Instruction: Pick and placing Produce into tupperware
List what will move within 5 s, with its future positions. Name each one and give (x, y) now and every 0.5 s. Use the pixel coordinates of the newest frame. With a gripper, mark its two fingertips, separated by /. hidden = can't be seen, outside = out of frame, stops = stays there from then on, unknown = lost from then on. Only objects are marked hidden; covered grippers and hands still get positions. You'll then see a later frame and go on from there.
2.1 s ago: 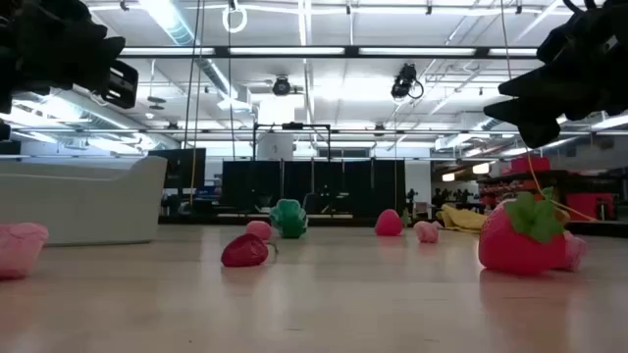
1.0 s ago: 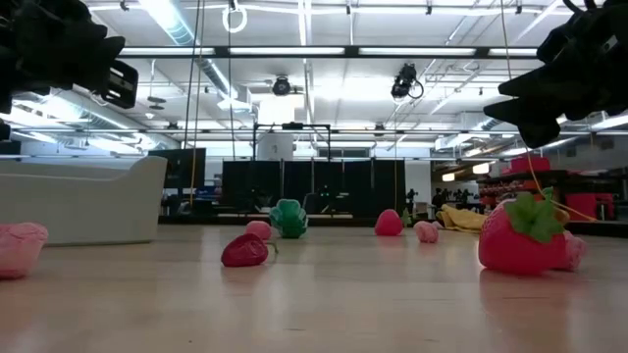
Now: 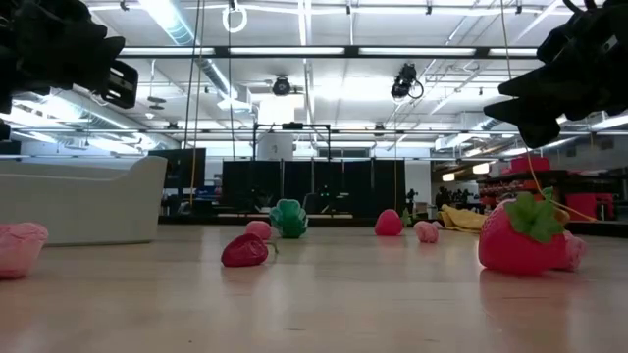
robot's left gripper: (121, 43)/(105, 33) (121, 43)/(105, 33) (121, 44)/(104, 33) (121, 43)/(105, 33) (121, 43)/(105, 33) (121, 43)/(105, 33) (121, 43)/(105, 33) (122, 40)/(105, 30) (122, 29)/(105, 20) (120, 13)/(104, 8) (120, 12)/(104, 7)
robot's right gripper: (499, 89)/(485, 111) (499, 89)/(485, 111) (499, 89)/(485, 111) (499, 89)/(485, 111) (499, 89)/(485, 110) (499, 89)/(484, 109) (498, 21)/(482, 55) outside/(452, 6) outside outside (365, 92)/(382, 106)

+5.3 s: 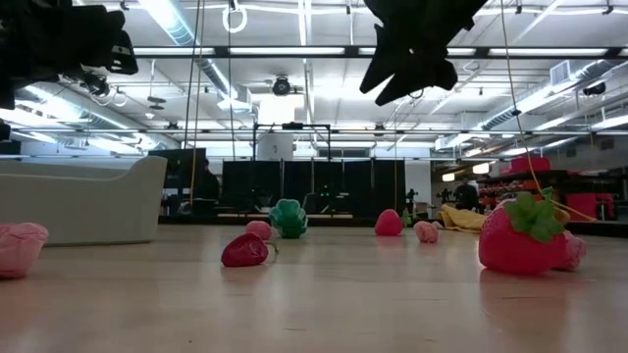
red toy fruit: (513, 219) (513, 219) (513, 219) (513, 219) (513, 219) (506, 218) (496, 218) hidden hidden hidden (224, 79)
robot's left gripper: (121, 18)/(105, 13) (123, 26)/(107, 22) (123, 46)/(107, 42) (122, 58)/(106, 53) (121, 65)/(105, 59) (122, 64)/(105, 57) (122, 63)/(105, 56) (121, 61)/(106, 56) (121, 34)/(106, 28) outside outside
robot's right gripper: (362, 93)/(376, 105) (393, 122)/(402, 130) (462, 146)/(458, 149) (538, 178)/(508, 178) (556, 212)/(512, 199) (518, 210)/(478, 198) (523, 225)/(483, 215) (536, 248)/(502, 236) (497, 236)/(485, 228) (331, 81)/(341, 95) (181, 87)/(204, 99)

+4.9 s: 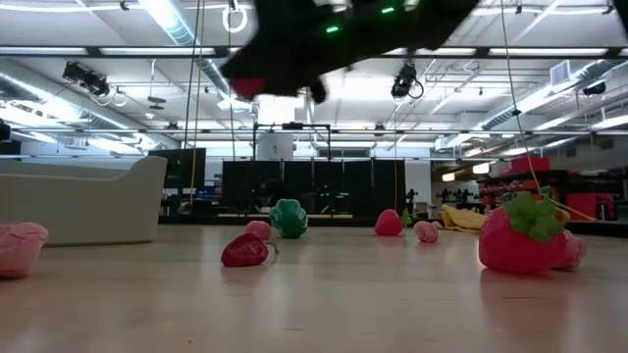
red toy fruit: (248, 81) (129, 71) (80, 112) hidden hidden hidden hidden hidden hidden hidden hidden
robot's left gripper: outside outside outside (136, 21)/(136, 15) (134, 19)/(132, 12) outside (222, 11)/(220, 5) (273, 104)/(266, 103) (283, 168)/(259, 178) (299, 186)/(270, 201) (302, 211)/(273, 225)
robot's right gripper: (212, 75)/(231, 89) (89, 56)/(120, 77) (43, 95)/(83, 115) (67, 94)/(106, 113) (226, 18)/(240, 43) (336, 46)/(344, 53) (431, 73)/(448, 78) (465, 98)/(482, 108) (466, 93)/(482, 105) stops

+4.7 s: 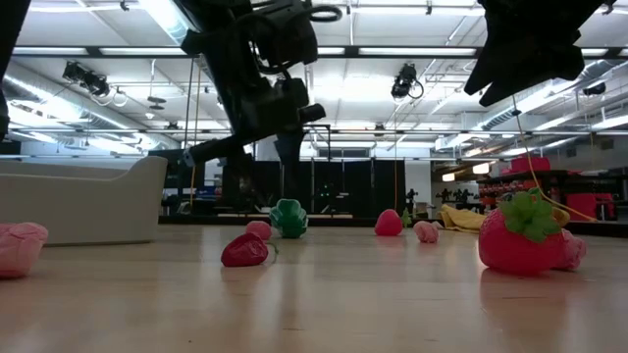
green toy artichoke: (289, 219) (297, 219) (302, 219) (307, 219) (312, 220) (314, 220) (315, 219) (317, 218) stops
robot's left gripper: (298, 189)/(269, 204) (308, 213)/(279, 229) (316, 208)/(286, 225) (319, 204)/(290, 222) (323, 202)/(293, 222) (324, 201)/(294, 221) (324, 200)/(296, 220) (320, 195)/(295, 216) (310, 197)/(286, 218) (332, 187)/(300, 212) (344, 212)/(304, 238)
robot's right gripper: (466, 93)/(481, 104) (465, 92)/(480, 104) (465, 92)/(479, 103) (423, 93)/(434, 115) (357, 184)/(364, 191) (346, 221)/(347, 221) (339, 233)/(339, 233) (329, 213)/(330, 214) (348, 177)/(348, 177) (392, 44)/(392, 45) (402, 29)/(403, 29)

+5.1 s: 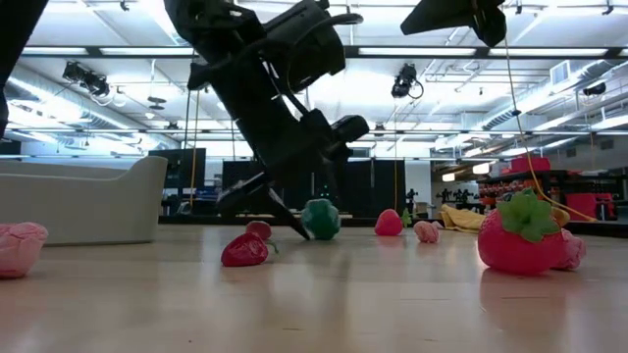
green toy artichoke: (320, 220) (329, 220) (328, 220) (328, 220) (324, 211) (309, 179) (280, 142) (218, 134) (115, 130) (89, 158) (92, 175)
robot's left gripper: (350, 214)/(311, 239) (352, 212)/(317, 237) (350, 215)/(317, 238) (344, 218)/(318, 240) (339, 213)/(315, 235) (318, 170)/(302, 191) (288, 126)/(273, 147) (220, 133)/(207, 151) (90, 126)/(66, 133) (73, 178)/(46, 186) (91, 183)/(60, 190)
robot's right gripper: (402, 29)/(402, 30) (402, 29)/(403, 29) (402, 29)/(402, 30) (403, 31)/(403, 31) (403, 32)/(404, 32) (406, 36)/(406, 37) (411, 29)/(411, 29) (428, 38)/(428, 39) (425, 41)/(426, 42) (418, 50)/(419, 50) (413, 38)/(413, 38)

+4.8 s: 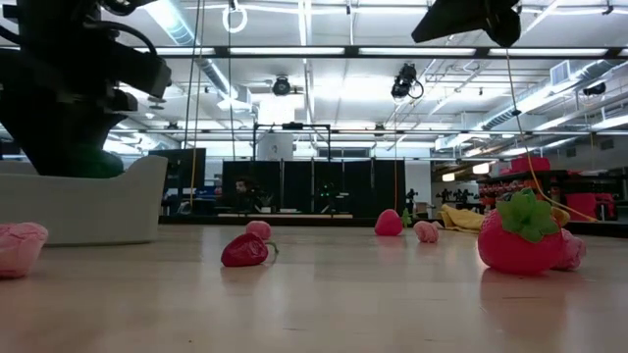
robot's left gripper: (88, 183)/(60, 189) (101, 184)/(73, 191) (190, 89)/(186, 71) outside outside outside outside outside (311, 27)/(324, 22) (329, 45)/(339, 39) (386, 166)/(393, 166)
robot's right gripper: (413, 38)/(413, 39) (413, 38)/(413, 38) (413, 37)/(413, 38) (413, 37)/(413, 38) (413, 37)/(414, 39) (413, 37)/(414, 39) (409, 36)/(410, 37) (421, 24)/(422, 25) (424, 28)/(425, 29) (424, 28)/(425, 29) (428, 16)/(429, 17)

